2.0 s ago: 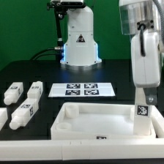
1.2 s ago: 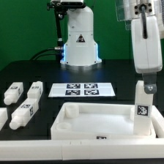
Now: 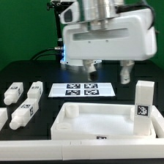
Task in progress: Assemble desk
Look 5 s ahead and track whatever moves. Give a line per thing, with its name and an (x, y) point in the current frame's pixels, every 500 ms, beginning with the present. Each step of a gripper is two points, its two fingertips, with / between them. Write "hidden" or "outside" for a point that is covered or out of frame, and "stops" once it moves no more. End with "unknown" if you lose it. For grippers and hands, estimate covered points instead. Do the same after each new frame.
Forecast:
white desk leg: (25, 113) (25, 113) (25, 113) (25, 113) (25, 113) (25, 113) (26, 112) (48, 90) (71, 85) (93, 86) (96, 87)
gripper: (93, 80)/(118, 82) (65, 84)/(93, 84) (27, 90)/(55, 91) (21, 95)/(48, 96) (16, 105)/(38, 107) (15, 110)/(37, 114) (21, 111)/(31, 112) (52, 86)/(63, 86) (56, 86)/(67, 85) (86, 87)/(96, 86) (89, 88)/(96, 85)

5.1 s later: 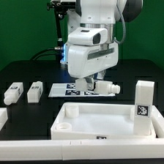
white desk leg: (97, 87) (99, 87) (99, 89) (100, 90) (100, 92) (100, 93) (100, 95) stops
gripper: (92, 88)/(97, 86) (94, 89)/(95, 86) (96, 88)/(91, 86) (101, 89)/(94, 87) (105, 93)/(96, 91) (105, 93)/(95, 91) (113, 83)/(92, 80) (112, 81)/(95, 79) (107, 82)/(104, 79) (107, 82)/(113, 79) (102, 83)/(120, 81)

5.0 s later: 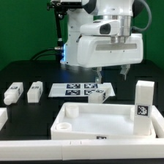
white desk leg: (100, 95) (100, 95) (100, 95) (100, 95) (100, 95) (100, 95) (100, 95) (100, 95) (100, 95) (95, 79) (89, 70)
gripper: (102, 83)/(120, 81) (102, 82)/(125, 82) (90, 87)/(113, 89) (86, 89)/(109, 91) (85, 86)/(107, 89) (82, 89)/(103, 92) (83, 92)/(104, 95) (86, 92)/(106, 96) (92, 93)/(100, 95) (89, 74)/(99, 75) (85, 68)/(96, 68)

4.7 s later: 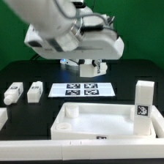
white desk leg: (93, 69) (87, 71) (80, 76) (69, 81) (60, 85) (57, 89) (60, 94) (63, 99) (61, 103) (64, 103) (64, 103)
white desk top: (103, 123) (103, 123) (103, 123) (103, 123) (103, 123) (103, 123) (103, 123) (103, 123) (100, 122) stops
white desk leg: (143, 108) (143, 108) (143, 108) (143, 108) (143, 108) (143, 108) (144, 108) (144, 108) (141, 106) (140, 105) (140, 105)
gripper: (84, 64)/(94, 64) (81, 64)/(92, 63) (74, 63)/(87, 61) (62, 65)/(75, 64) (52, 67)/(66, 67) (51, 68)/(65, 68) (56, 78)/(70, 78) (57, 79)/(71, 80) (56, 84)/(69, 85) (49, 84)/(75, 86) (50, 85)/(83, 84)

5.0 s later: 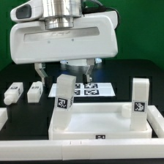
white desk leg: (64, 103) (64, 103) (66, 103) (68, 104) (69, 104) (69, 104) (69, 104) (72, 105) (70, 106) (70, 105) (71, 106)
white desk top: (99, 122) (99, 122) (102, 122) (105, 122) (107, 121) (107, 121) (107, 121) (106, 121) (104, 121) stops
white desk leg: (140, 105) (140, 105) (143, 104) (146, 102) (148, 101) (148, 101) (148, 101) (148, 101) (147, 100) stops
gripper: (50, 85)/(83, 84) (47, 93)/(78, 92) (57, 92)/(70, 92) (65, 92)/(73, 94) (71, 93)/(73, 96) (59, 91)/(80, 93) (56, 92)/(89, 88) (65, 91)/(80, 90) (64, 92)/(75, 92) (66, 90)/(72, 92) (60, 91)/(88, 92)

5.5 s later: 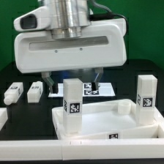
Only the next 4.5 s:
white desk leg: (73, 107) (74, 107) (75, 107) (74, 107) (72, 108) (72, 108) (72, 108) (75, 108) (78, 108) (78, 108)
white desk top: (104, 121) (103, 121) (102, 120) (102, 120) (102, 120) (102, 120) (102, 120) (99, 119) (98, 118) (98, 118)
white desk leg: (147, 100) (145, 99) (144, 97) (144, 97) (144, 98) (144, 98) (144, 97) (141, 94) (139, 92) (139, 91)
gripper: (59, 93)/(92, 90) (64, 94)/(83, 92) (76, 92)/(86, 94) (79, 92)/(85, 95) (73, 92)/(81, 97) (60, 96)/(85, 97) (56, 96)/(83, 95) (68, 95)/(79, 97) (73, 94)/(77, 97) (75, 94)/(76, 97)

